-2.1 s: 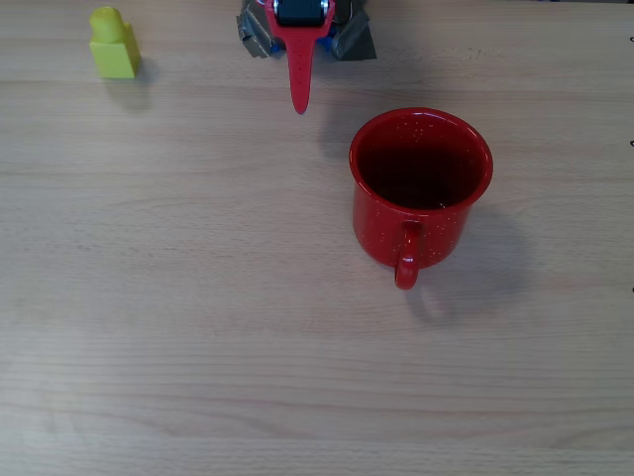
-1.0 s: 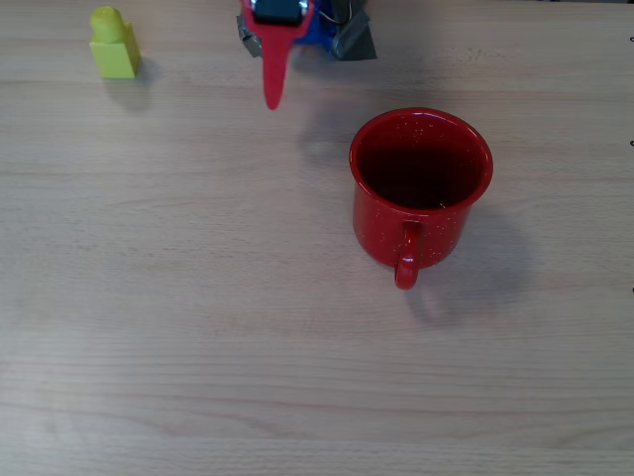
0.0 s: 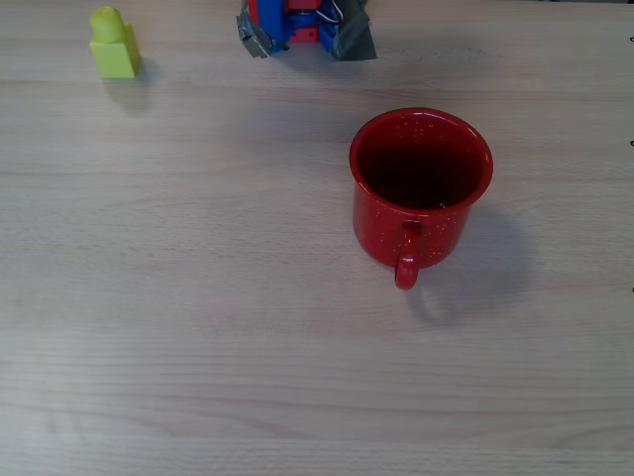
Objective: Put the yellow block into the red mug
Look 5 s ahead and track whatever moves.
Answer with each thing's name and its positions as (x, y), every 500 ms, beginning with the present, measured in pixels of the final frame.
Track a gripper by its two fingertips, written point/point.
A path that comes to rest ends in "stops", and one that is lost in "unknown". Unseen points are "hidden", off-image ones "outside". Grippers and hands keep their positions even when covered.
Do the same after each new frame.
yellow block: (115, 45) (115, 45) (115, 45) (115, 45) (115, 45) (115, 45) (115, 45) (116, 46) (122, 52) (119, 55) (87, 48)
red and blue gripper: outside outside outside outside (83, 23)/(109, 3) (108, 70)/(132, 20) (98, 83)/(124, 33) (89, 88)/(112, 39) (100, 86)/(119, 45) (99, 83)/(117, 47) (60, 78)/(86, 35)

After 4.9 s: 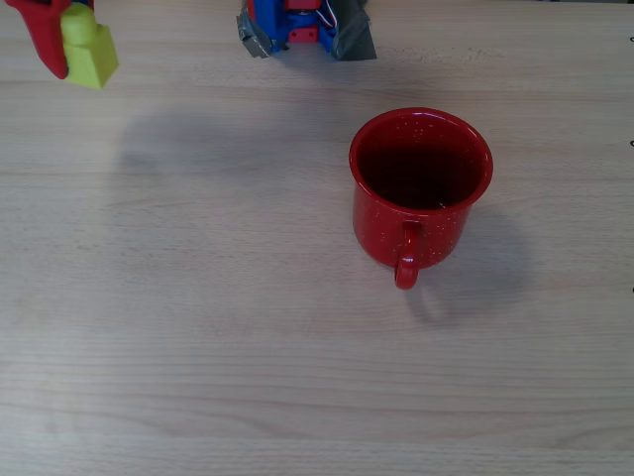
yellow block: (87, 48) (87, 48) (203, 72) (383, 37) (415, 59) (416, 100) (414, 113) (408, 197) stops
red and blue gripper: (61, 77)/(86, 36) (55, 82)/(83, 34) (172, 114)/(196, 58) (364, 77)/(351, 33) (400, 104)/(384, 69) (401, 141)/(385, 108) (400, 155)/(384, 121) (413, 169)/(388, 125) (391, 128)/(384, 123) (310, 75)/(308, 72) outside

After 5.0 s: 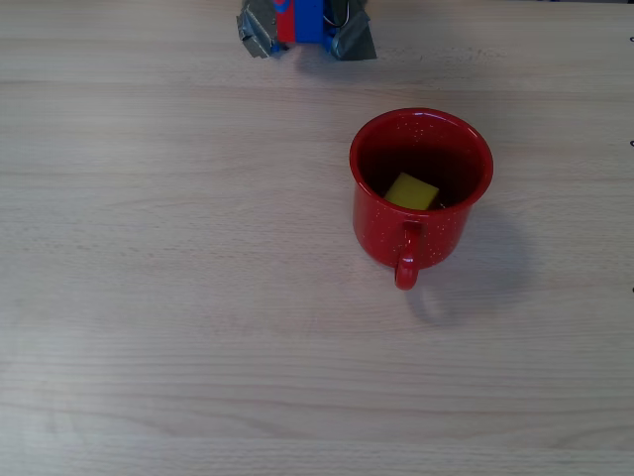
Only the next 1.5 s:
red and blue gripper: outside (297, 85)/(299, 84) (305, 101)/(305, 99) (309, 111)/(309, 107)

